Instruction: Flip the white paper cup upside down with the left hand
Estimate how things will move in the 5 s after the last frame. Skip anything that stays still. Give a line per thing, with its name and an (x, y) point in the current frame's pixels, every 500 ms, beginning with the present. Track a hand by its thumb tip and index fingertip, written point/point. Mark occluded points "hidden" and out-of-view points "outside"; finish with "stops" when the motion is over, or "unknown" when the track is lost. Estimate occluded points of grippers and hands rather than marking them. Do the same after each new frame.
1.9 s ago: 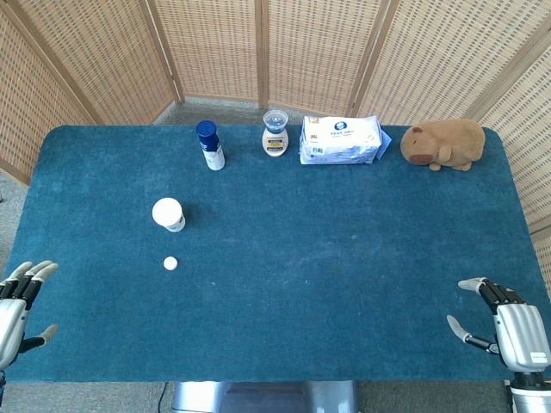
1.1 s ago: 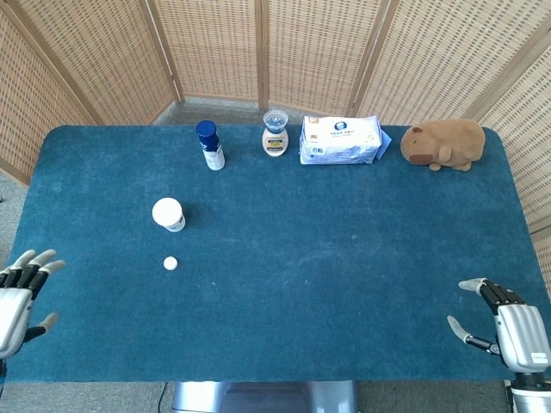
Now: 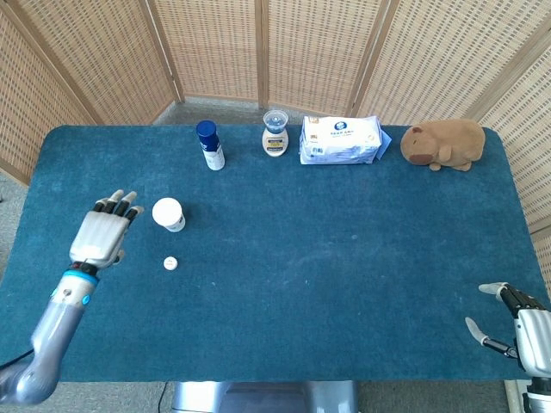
white paper cup: (169, 214) (169, 214) (169, 214) (169, 214) (169, 214) (169, 214) (169, 216) (170, 218) (176, 222) (180, 231) (177, 239)
left hand: (122, 252)/(143, 209) (149, 242)/(168, 200) (157, 237)/(175, 197) (155, 233)/(170, 193) (161, 232)/(174, 192) (163, 229)/(176, 190) (163, 231)/(180, 193) (162, 233)/(178, 204) (167, 235)/(177, 213) (171, 241)/(178, 217) (168, 248)/(176, 218)
right hand: (467, 318)/(480, 287) (472, 318)/(486, 287) (475, 318)/(491, 288) (472, 318)/(487, 289) (476, 320)/(491, 290) stops

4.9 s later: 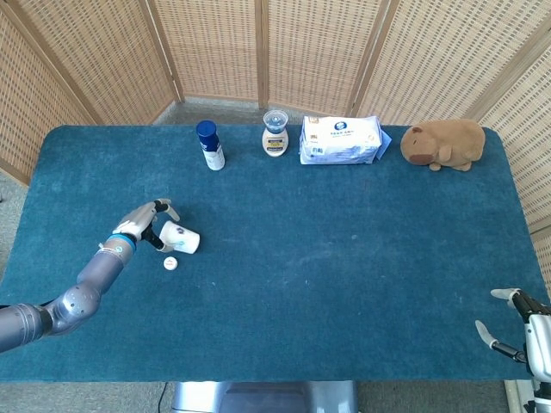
white paper cup: (179, 238) (170, 243) (170, 245) (170, 247) (170, 247) (168, 244) (170, 241) (169, 250) (171, 256) (174, 261) (173, 265)
left hand: (171, 249)/(178, 219) (157, 244)/(169, 213) (159, 256)/(177, 225) (170, 262)/(187, 233) (174, 265)/(192, 236) (172, 261)/(187, 236) (175, 256)/(187, 232) (169, 262)/(182, 235) (167, 267)/(182, 239) (170, 271)/(185, 243) (169, 275)/(184, 247)
right hand: (476, 321)/(492, 293) (477, 321)/(492, 293) (479, 322)/(495, 294) (483, 324)/(499, 296) (492, 328)/(510, 299) (496, 330)/(515, 301) (493, 329)/(511, 300) stops

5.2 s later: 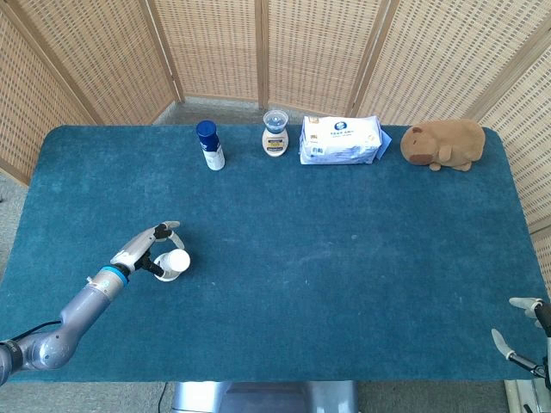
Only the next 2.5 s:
left hand: (168, 275)/(183, 248) (164, 271)/(176, 229) (148, 267)/(155, 214) (120, 285)/(124, 228) (96, 321)/(98, 261) (83, 345)/(84, 284)
right hand: (492, 330)/(510, 300) (491, 328)/(509, 299) (485, 324)/(502, 294) (469, 320)/(483, 288) (446, 322)/(456, 290) (431, 326)/(440, 293)

